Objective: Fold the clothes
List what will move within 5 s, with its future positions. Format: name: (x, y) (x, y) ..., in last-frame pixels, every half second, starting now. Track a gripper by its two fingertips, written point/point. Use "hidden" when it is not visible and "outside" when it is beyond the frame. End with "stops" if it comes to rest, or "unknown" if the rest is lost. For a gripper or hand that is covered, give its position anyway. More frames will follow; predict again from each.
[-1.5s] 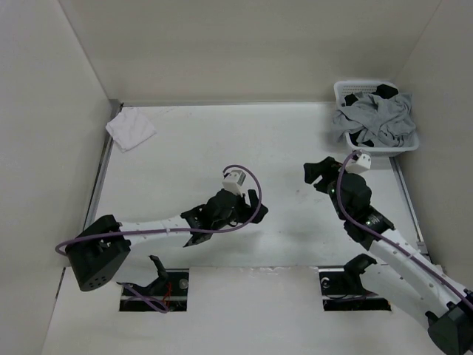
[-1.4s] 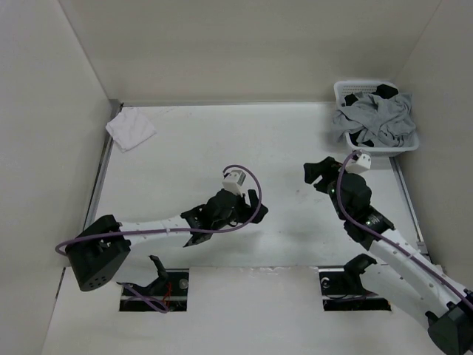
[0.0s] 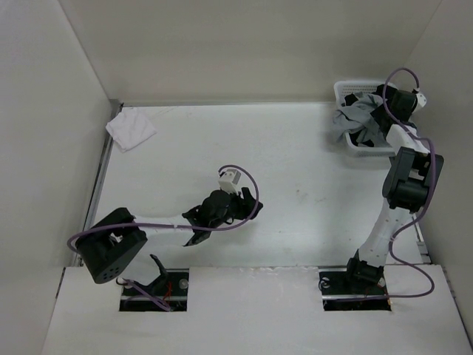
grey tank top: (373, 121) (351, 114) (329, 107) (269, 202) (262, 213) (262, 213) (262, 210) (263, 206) (266, 194) (247, 179) (238, 174)
robot's left gripper: (249, 202)/(262, 204) (250, 203)/(262, 205) (244, 192)/(256, 193) (193, 176)/(203, 171) (231, 214)/(238, 215) (247, 240)/(259, 248) (252, 240)/(254, 242) (218, 197)/(220, 197) (187, 180)/(190, 180) (145, 168)/(147, 167) (180, 190)/(182, 189)
robot's right gripper: (377, 113)/(383, 120) (385, 109)/(385, 109) (374, 59)/(374, 59) (262, 127)/(272, 127) (286, 178)/(286, 178) (287, 201)/(296, 204) (290, 214)/(300, 218) (287, 229)/(288, 229) (294, 170)/(294, 170) (354, 92)/(354, 92) (257, 69)/(269, 71)

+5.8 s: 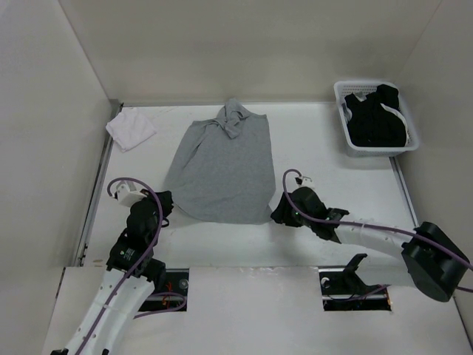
grey tank top: (224, 167) (225, 167) (230, 167) (237, 181) (223, 155) (222, 101) (218, 120) (212, 178) (213, 182) (214, 163) (214, 158)
robot's left gripper: (167, 193)/(168, 191) (168, 193)/(170, 191) (158, 168)/(159, 166) (84, 132)/(84, 131) (146, 92)/(148, 90) (104, 39)/(105, 37) (143, 145)/(144, 143) (140, 207)/(141, 205) (143, 166)/(144, 164) (142, 138)/(148, 128) (155, 190)/(162, 180)
robot's right gripper: (272, 215)/(281, 217) (271, 216)/(272, 216) (310, 170)/(310, 170) (362, 111)/(362, 111) (301, 61)/(301, 61) (335, 1)/(335, 1) (307, 152)/(307, 152) (289, 237)/(289, 237) (274, 145)/(274, 145) (263, 106)/(273, 109) (272, 162)/(274, 162)

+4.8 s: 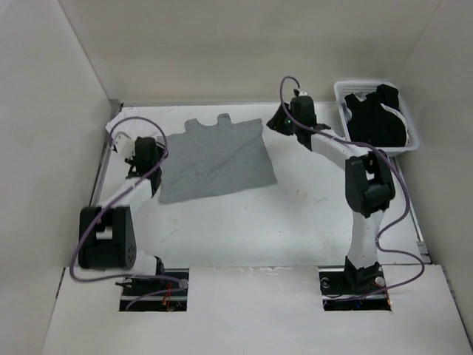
grey tank top: (214, 158) (214, 158) (214, 158) (214, 158) (218, 166) (229, 200) (233, 228) (243, 190) (241, 189) stops
robot's left gripper: (150, 155)/(156, 146) (157, 205)/(164, 195) (157, 205)/(161, 198) (160, 200)/(161, 198) (162, 190)/(162, 189) (132, 170)/(133, 169) (161, 175)/(163, 173) (177, 145)/(178, 143) (170, 170)/(171, 168) (165, 205)/(169, 199) (195, 197)/(200, 193)
robot's right gripper: (267, 124)/(273, 126) (274, 171)/(280, 172) (273, 179)/(281, 182) (273, 181)/(277, 183) (279, 175)/(279, 175) (328, 173)/(328, 173) (313, 157)/(313, 157) (298, 130)/(298, 130) (304, 172)/(304, 172) (305, 197)/(313, 203) (296, 185)/(301, 189)

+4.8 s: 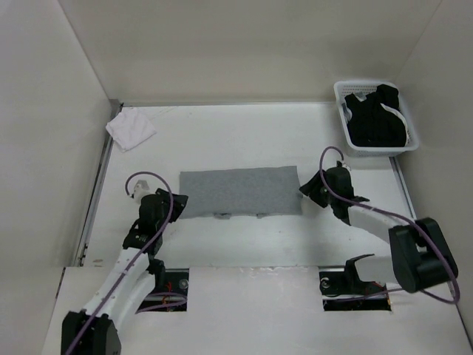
grey tank top: (240, 192) (240, 193) (241, 192) (230, 192) (219, 193) stops
robot's left gripper: (181, 201)/(185, 196) (195, 191)/(200, 187) (191, 186)/(195, 182) (181, 181)/(185, 177) (170, 180)/(174, 175) (216, 179)/(219, 178) (203, 197)/(205, 196) (191, 207)/(193, 206) (196, 213)/(199, 211) (186, 205)/(192, 201) (168, 193)/(183, 182)
robot's right gripper: (301, 188)/(309, 194) (294, 189)/(295, 189) (294, 176)/(294, 176) (228, 171)/(228, 171) (196, 184)/(206, 184) (237, 200)/(237, 200) (235, 202)/(235, 202) (236, 202)/(236, 202) (231, 212)/(231, 212) (233, 212)/(238, 211) (275, 186)/(290, 189)

